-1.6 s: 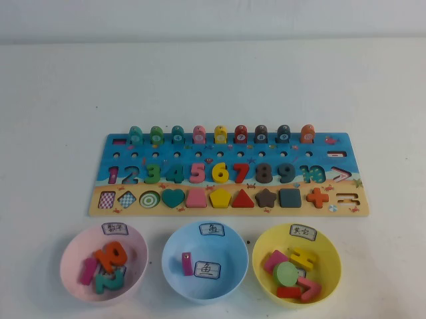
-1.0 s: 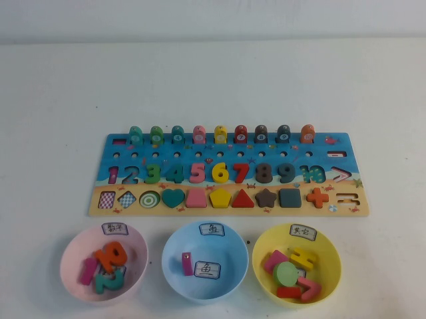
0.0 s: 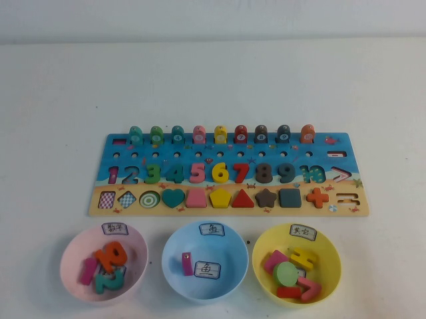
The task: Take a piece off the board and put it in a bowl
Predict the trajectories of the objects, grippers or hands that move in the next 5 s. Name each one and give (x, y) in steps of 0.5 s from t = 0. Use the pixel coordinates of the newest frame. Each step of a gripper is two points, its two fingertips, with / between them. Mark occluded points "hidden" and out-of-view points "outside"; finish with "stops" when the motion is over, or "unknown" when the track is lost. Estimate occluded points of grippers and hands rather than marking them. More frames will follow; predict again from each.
robot's right gripper: outside outside outside (400, 225)/(400, 225) (349, 206)/(349, 206) (329, 202)/(330, 202) (314, 199)/(338, 197) (307, 197)/(331, 196) (309, 192)/(333, 190) (307, 195)/(331, 194) (305, 194)/(329, 194)

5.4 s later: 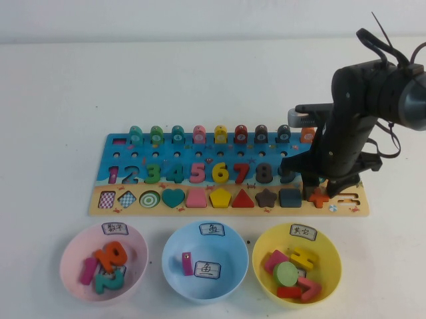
orange plus-shaped piece: (318, 197) (318, 197) (322, 192) (335, 189) (332, 235) hidden hidden hidden (310, 287) stops
robot's right gripper: (308, 194)/(327, 194) (309, 194)/(327, 194) (312, 187)/(331, 186) (324, 184)/(344, 182) (321, 226)/(343, 222) (305, 266)/(327, 261) (295, 268)/(316, 263) (297, 270)/(318, 267) (296, 277)/(324, 275) (311, 288)/(329, 282) (336, 289)/(336, 289)

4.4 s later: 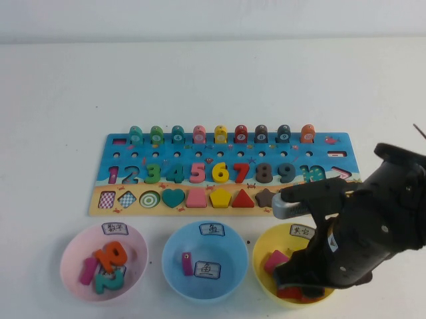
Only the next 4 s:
robot's right gripper: (303, 285)/(327, 279) (330, 293)/(331, 293) (326, 267)/(326, 267) (365, 227)/(365, 227) outside outside outside outside outside

